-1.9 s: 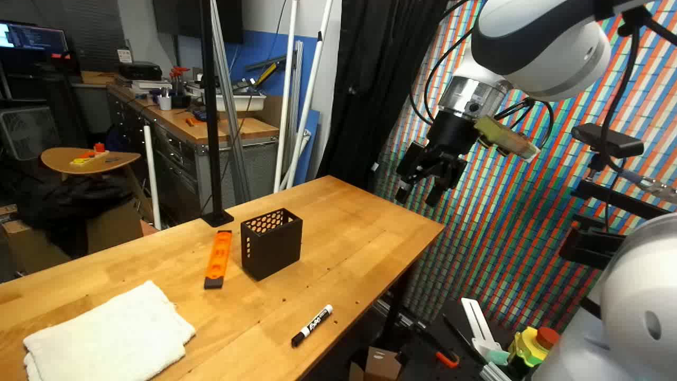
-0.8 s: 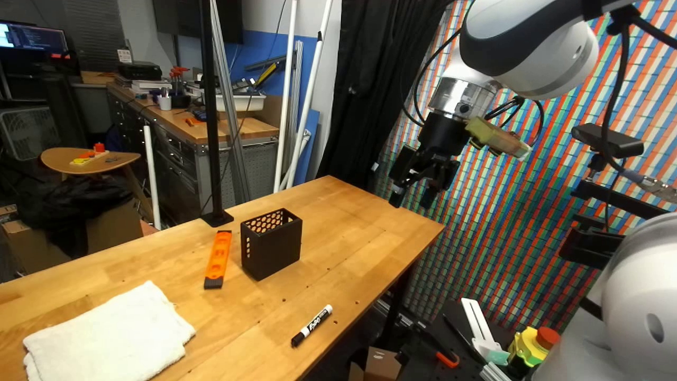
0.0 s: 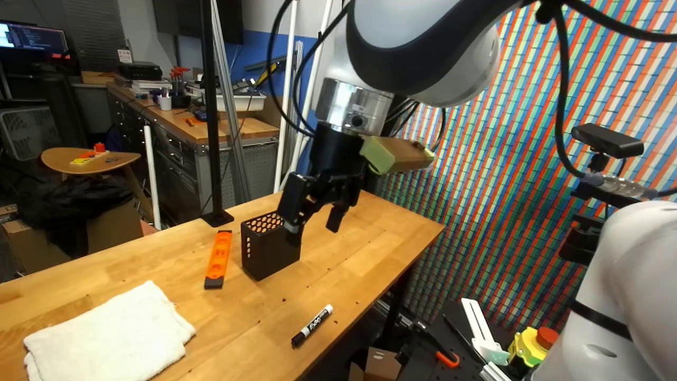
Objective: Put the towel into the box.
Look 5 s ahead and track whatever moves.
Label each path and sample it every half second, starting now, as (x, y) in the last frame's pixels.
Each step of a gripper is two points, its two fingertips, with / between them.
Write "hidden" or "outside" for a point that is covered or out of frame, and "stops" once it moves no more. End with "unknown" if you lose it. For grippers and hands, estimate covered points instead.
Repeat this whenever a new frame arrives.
white towel: (110, 339) (110, 339) (110, 339) (110, 339) (110, 339) (110, 339) (117, 342) (124, 346) (132, 345) (148, 309) (188, 225)
gripper: (330, 229)/(293, 244) (244, 246)/(197, 278) (160, 238)/(106, 279) (114, 238)/(64, 276) (116, 261)/(81, 299) (127, 290)/(98, 328) (144, 316)/(119, 354) (142, 335)/(130, 354) (145, 348)/(143, 351) (143, 319)/(141, 322) (185, 224)/(183, 225)

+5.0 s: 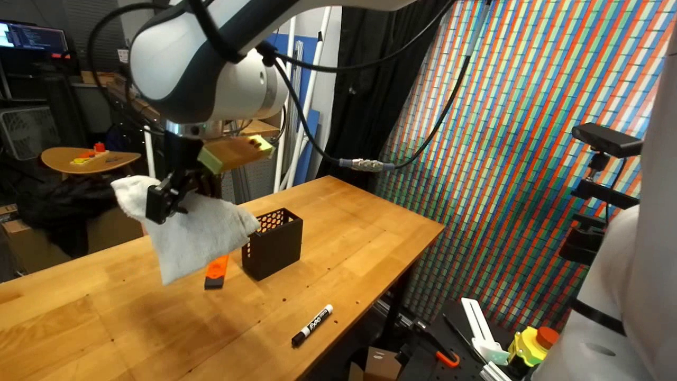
white towel: (188, 225) (233, 200) (266, 184) (268, 196) (270, 208) (271, 214) stops
gripper: (185, 224)/(183, 225) (243, 185)/(242, 186) (266, 178)/(265, 178) (272, 191)/(271, 192) (272, 210)/(270, 211) (269, 230)/(268, 231) (268, 237)/(267, 238) (268, 239)/(266, 239) (274, 231)/(261, 238) (281, 208)/(258, 220) (277, 191)/(258, 202)

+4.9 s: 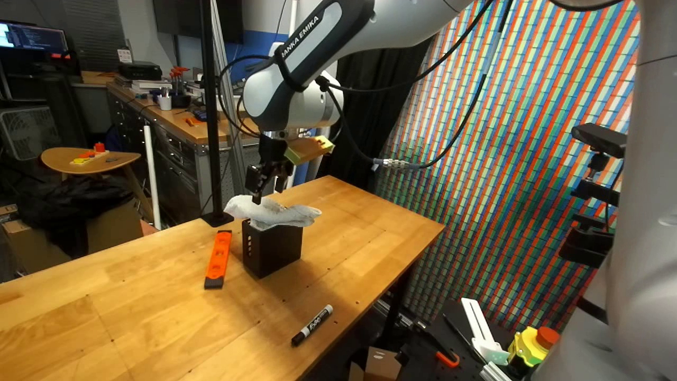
white towel: (273, 214) (273, 214) (273, 214) (272, 214) (275, 228) (274, 228) (270, 228) stops
gripper: (279, 191)/(258, 203) (270, 196)/(263, 201) (271, 205)/(271, 205) (275, 225)/(274, 225) (278, 251)/(277, 252) (278, 256)/(278, 256) (275, 243)/(274, 244) (269, 211)/(269, 211) (252, 204)/(252, 204) (246, 207)/(246, 207) (245, 213)/(245, 213)

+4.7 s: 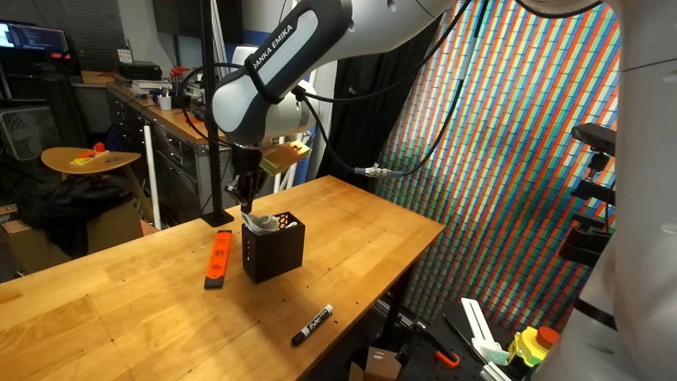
white towel: (266, 228) (267, 228) (268, 228) (270, 228) (269, 230) (269, 232) (269, 235) (270, 238) stops
gripper: (247, 211)/(247, 211) (248, 216)/(248, 216) (262, 216)/(262, 216) (266, 216)/(266, 216) (273, 224)/(273, 224) (279, 235)/(279, 235) (271, 240)/(271, 240) (269, 246)/(268, 247) (274, 257)/(274, 258) (274, 249)/(273, 249) (269, 219)/(269, 219)

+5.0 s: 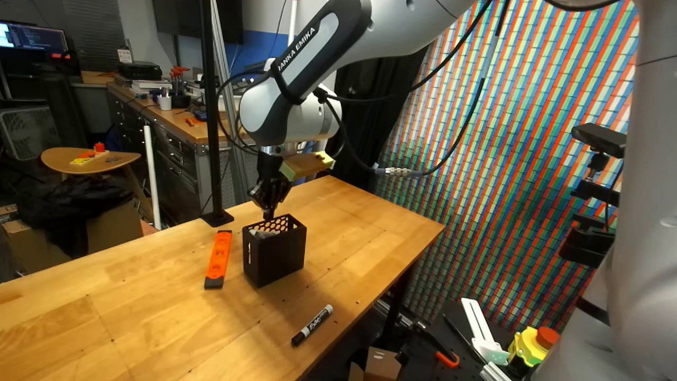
gripper: (269, 219)/(269, 219) (255, 223)/(255, 224) (253, 224)/(252, 224) (254, 229)/(254, 229) (255, 231)/(254, 231) (259, 231)/(259, 231) (268, 243)/(268, 244) (274, 254)/(273, 254) (274, 258)/(274, 258) (274, 255)/(274, 255) (275, 224)/(274, 224)

